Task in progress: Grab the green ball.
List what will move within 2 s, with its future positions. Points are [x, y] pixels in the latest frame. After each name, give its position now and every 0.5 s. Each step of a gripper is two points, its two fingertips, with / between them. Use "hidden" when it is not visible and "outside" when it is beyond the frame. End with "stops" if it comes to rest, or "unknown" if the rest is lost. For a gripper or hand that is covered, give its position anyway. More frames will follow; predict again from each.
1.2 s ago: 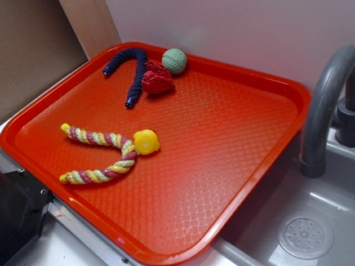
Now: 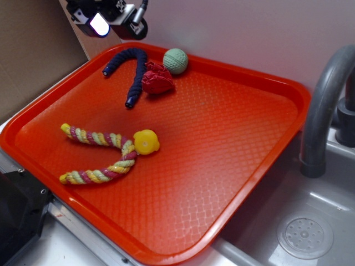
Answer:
robot's right gripper: [106, 29]/[135, 29] [107, 28]/[136, 28] [144, 44]/[172, 46] [163, 61]/[184, 64] [144, 48]/[161, 51]

